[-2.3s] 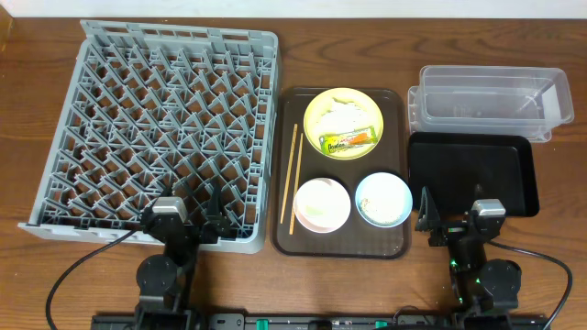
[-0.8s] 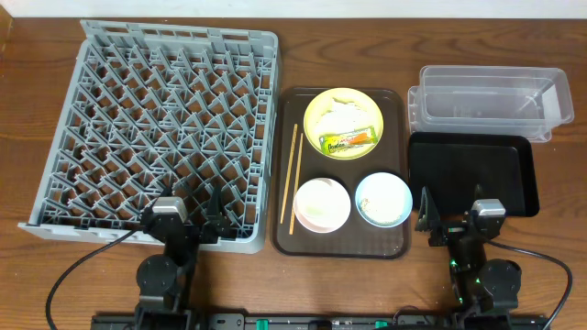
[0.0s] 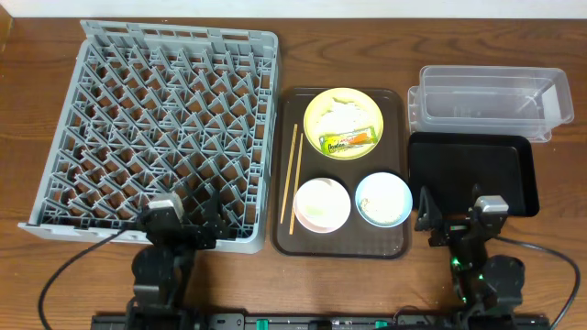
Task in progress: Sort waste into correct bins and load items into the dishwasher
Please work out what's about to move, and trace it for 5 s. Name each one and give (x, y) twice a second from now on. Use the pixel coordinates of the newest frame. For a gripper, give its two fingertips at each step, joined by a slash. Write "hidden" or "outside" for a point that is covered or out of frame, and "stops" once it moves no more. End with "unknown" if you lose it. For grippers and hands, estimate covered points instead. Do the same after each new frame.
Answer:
crumpled white napkin: (340, 118) (340, 118) (340, 118) (340, 118) (340, 118) (338, 112) (415, 89) hidden hidden (487, 122) (487, 122)
right gripper: (424, 187)/(476, 184) (415, 161)/(460, 159) (387, 132)/(426, 130) (344, 110)/(378, 107) (331, 121)/(360, 118) (336, 116)/(346, 115) (417, 98)/(423, 97) (422, 97)/(437, 91) (384, 109)/(405, 95) (342, 140)/(354, 121) (337, 145)/(346, 129)

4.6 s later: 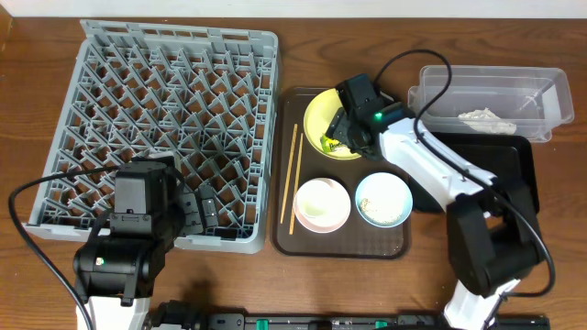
yellow-green snack wrapper: (349, 138) (349, 139) (347, 139) (347, 143) (414, 121) (463, 105) hidden (471, 101) stops
right gripper: (337, 145)/(349, 126) (337, 145)/(345, 129) (338, 142)/(343, 135) (339, 145)/(343, 140) (404, 123)/(408, 119) (449, 107)/(456, 99) (443, 110)/(455, 91) (383, 178)/(399, 161) (369, 211)/(380, 196) (371, 221)/(379, 209) (372, 218)/(377, 212)

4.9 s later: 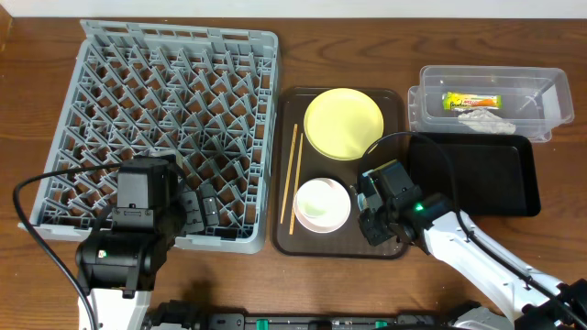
light blue bowl: (384, 195) (386, 182) (412, 159) (434, 166) (457, 166) (480, 165) (504, 165) (471, 164) (417, 150) (382, 137) (354, 127)
rice and food scraps: hidden hidden hidden (441, 179) (450, 180) (459, 181) (468, 182) (482, 183) stops
right gripper: (372, 220)/(377, 214) (371, 208)/(376, 203) (400, 176)/(405, 171) (424, 156)/(427, 159) (455, 156)/(458, 160) (487, 156)/(489, 161) (518, 156)/(520, 162) (486, 152)/(488, 158) (420, 143)/(423, 149) (376, 141)/(379, 144) (347, 142)/(351, 141)

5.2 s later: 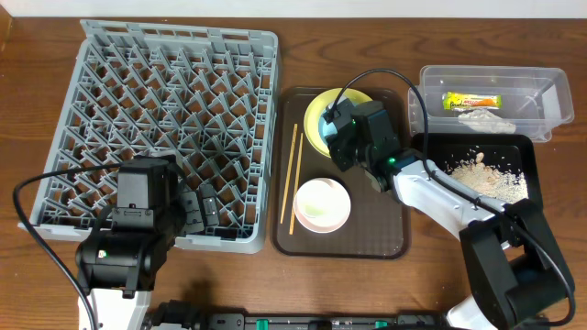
white cup: (320, 203) (320, 203) (320, 203) (332, 178) (341, 148) (325, 144) (314, 141) (315, 142) (319, 144) (295, 139) (233, 151)
left gripper: (165, 198)/(211, 196) (165, 198)/(211, 196) (165, 198)/(211, 196) (179, 188)/(219, 190) (245, 148)/(260, 165) (285, 145)/(294, 153) (319, 143)/(323, 144) (319, 143)/(323, 144) (322, 145)/(327, 147) (300, 139)/(305, 142) (232, 143)/(244, 157)
right gripper: (336, 143)/(339, 139) (334, 165)/(349, 154) (328, 196)/(343, 199) (346, 177)/(350, 179) (355, 143)/(359, 147) (342, 138)/(344, 142) (332, 135)/(334, 138) (331, 135)/(333, 138) (323, 143)/(325, 147) (344, 142)/(347, 145) (368, 152)/(372, 153)

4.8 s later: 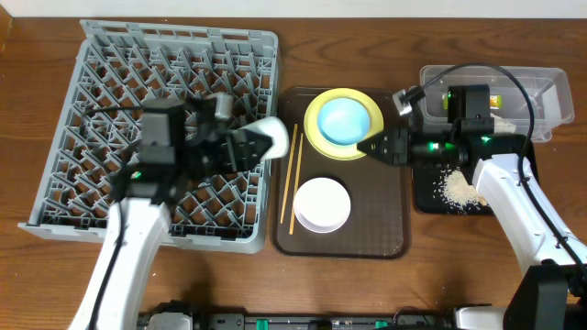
white cup: (263, 139) (187, 170) (186, 182) stops
pale pink bowl: (322, 205) (322, 205) (322, 205) (322, 205) (322, 205) (322, 205) (322, 204) (321, 201) (282, 165) (224, 116) (201, 109)
left gripper: (266, 134)/(273, 142) (180, 158)/(200, 179) (176, 172)/(201, 187) (171, 176)/(203, 185) (231, 162)/(256, 185) (306, 185)/(328, 214) (334, 210)/(352, 229) (336, 210)/(346, 220) (298, 169)/(304, 173) (237, 111)/(242, 112) (202, 102)/(205, 101)
right gripper: (357, 146)/(360, 148) (384, 162)/(390, 160) (391, 165)/(400, 161) (392, 168)/(404, 162) (411, 175)/(437, 172) (426, 181)/(460, 179) stops

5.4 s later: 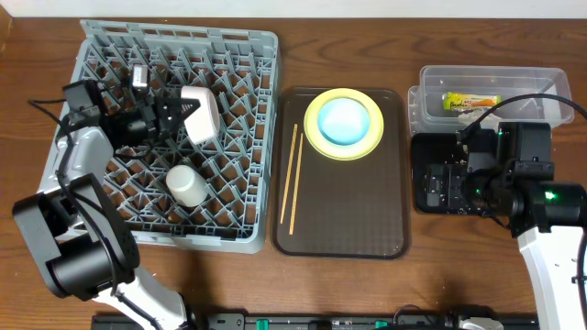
light blue bowl: (343, 121) (343, 121) (343, 121) (343, 121) (343, 121) (343, 121) hidden hidden hidden (242, 66) (231, 76)
pale pink bowl: (200, 114) (194, 127) stops
left gripper: (197, 105)/(201, 104) (165, 115)/(172, 109) (173, 110)/(180, 100) (225, 115)/(235, 110) (286, 123)/(300, 127) (347, 131)/(364, 143) (349, 137)/(354, 141) (343, 125)/(349, 129) (303, 88)/(309, 89) (246, 64)/(250, 61) (227, 69)/(231, 66)

